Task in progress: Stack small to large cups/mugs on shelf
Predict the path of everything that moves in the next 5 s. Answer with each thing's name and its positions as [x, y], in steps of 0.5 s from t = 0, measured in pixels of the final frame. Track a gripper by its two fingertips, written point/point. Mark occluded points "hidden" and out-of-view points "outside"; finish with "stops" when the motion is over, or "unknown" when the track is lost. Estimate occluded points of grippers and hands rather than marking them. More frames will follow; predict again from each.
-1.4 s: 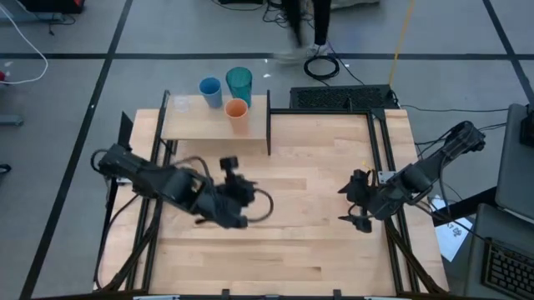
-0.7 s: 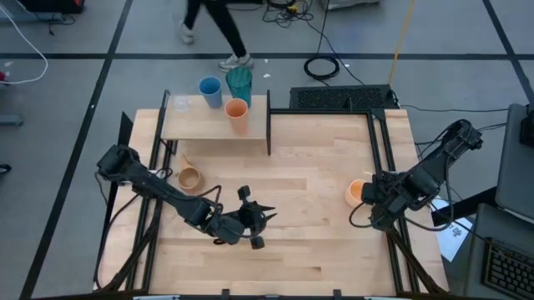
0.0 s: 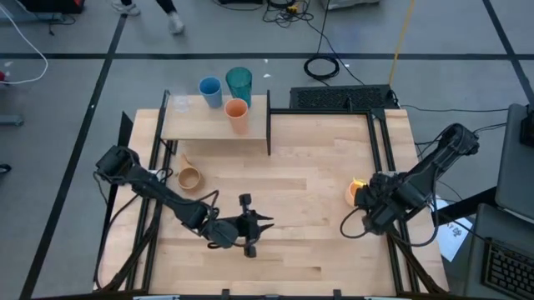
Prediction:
peach mug: [357, 194] [357, 194] [357, 194] [357, 194] [344, 192] [326, 188] [307, 183] [296, 181] [294, 184] [293, 188] [293, 191]
robot's left gripper: [274, 219]/[274, 224] [271, 219]/[272, 224] [272, 218]/[272, 223] [272, 218]/[272, 223] [272, 218]/[272, 223] [272, 218]/[272, 223] [272, 215]/[272, 220] [259, 199]/[261, 204] [250, 198]/[251, 203] stops
robot's right gripper: [365, 214]/[369, 191] [361, 214]/[363, 198] [359, 205]/[361, 197] [360, 202]/[360, 201] [352, 207]/[352, 207] [335, 204]/[335, 204] [309, 199]/[309, 198] [305, 192]/[305, 192] [301, 198]/[301, 198] stops

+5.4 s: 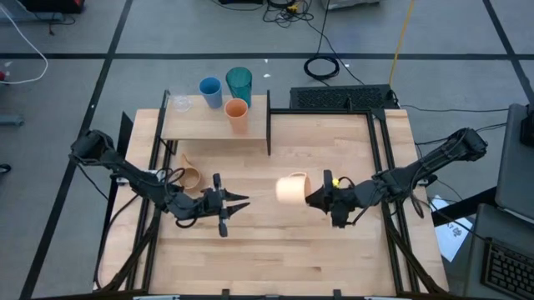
peach mug: [293, 189] [293, 187] [294, 187] [293, 175] [292, 160] [294, 163] [297, 178] [300, 194] [307, 199] [308, 203] [309, 205]
robot's left gripper: [250, 199]/[250, 204] [250, 199]/[250, 204] [250, 199]/[250, 204] [250, 199]/[250, 204] [265, 203]/[266, 211] [280, 181]/[284, 194] [283, 176]/[285, 189] [288, 184]/[284, 198] [301, 195]/[294, 206] [306, 198]/[298, 211] [305, 203]/[295, 214]
robot's right gripper: [302, 202]/[302, 201] [301, 201]/[301, 201] [301, 201]/[301, 200] [299, 187]/[299, 187] [297, 170]/[297, 170] [296, 174]/[296, 174] [294, 181]/[295, 181] [301, 206]/[301, 206] [312, 211]/[312, 211] stops

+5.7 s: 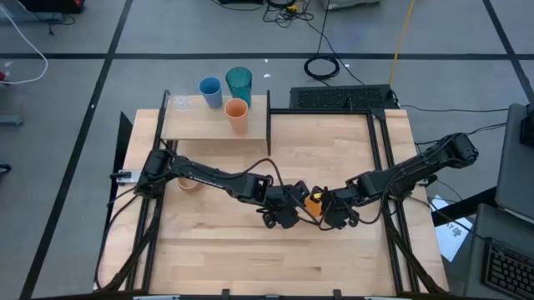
peach mug: [311, 208] [311, 208] [311, 208] [311, 208] [311, 208] [311, 208] [304, 205] [275, 184] hidden hidden hidden
robot's left gripper: [306, 205]/[295, 214] [305, 209]/[298, 216] [307, 207]/[299, 217] [302, 210]/[294, 219] [307, 209]/[300, 220] [309, 211]/[301, 221] [303, 218]/[303, 219] [280, 205]/[279, 205] [241, 163]/[241, 163] [218, 140]/[218, 141] [215, 133]/[215, 133]
robot's right gripper: [321, 214]/[320, 214] [320, 215]/[320, 214] [322, 217]/[316, 213] [326, 224]/[318, 216] [340, 217]/[335, 204] [341, 218]/[335, 205] [339, 218]/[334, 205] [325, 218]/[321, 204] [322, 214]/[319, 201] stops

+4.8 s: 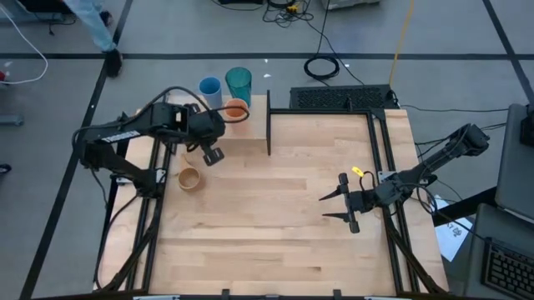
robot's left gripper: [216, 134]/[216, 135] [217, 130]/[217, 130] [219, 133]/[219, 133] [220, 127]/[221, 127] [221, 123]/[221, 124] [221, 123]/[222, 124] [220, 119]/[222, 124] [220, 113]/[224, 120] [213, 112]/[217, 120] [201, 136]/[204, 145] [193, 174]/[194, 183]

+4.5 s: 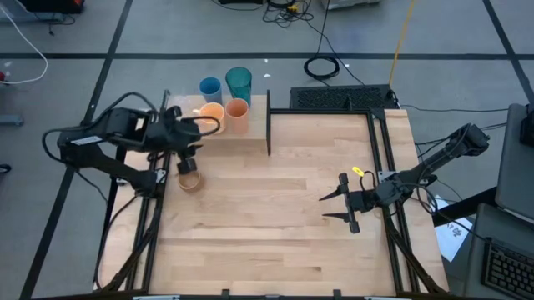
robot's left gripper: [201, 136]/[204, 145] [193, 174]/[194, 183] [188, 188]/[188, 197] [193, 192]/[194, 200] [189, 179]/[193, 194] [193, 177]/[196, 190] [191, 176]/[195, 189] [189, 181]/[192, 191] [197, 191]/[197, 192] [198, 189]/[198, 190] [198, 183]/[198, 184]

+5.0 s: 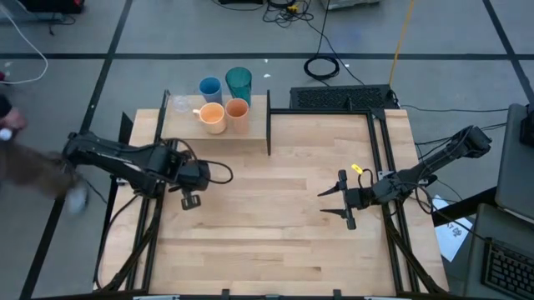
wooden cup with handle: [190, 172] [195, 170] [201, 169] [207, 168] [209, 166] [200, 164] [192, 160] [190, 148] [188, 133] stops
robot's left gripper: [198, 183]/[198, 184] [194, 189]/[194, 190] [196, 189]/[195, 190] [199, 183]/[198, 183] [199, 181]/[199, 182] [198, 184]/[198, 185] [187, 184]/[187, 185] [187, 167]/[186, 168] [186, 154]/[186, 155] [185, 153]/[185, 154] [184, 148]/[184, 149]

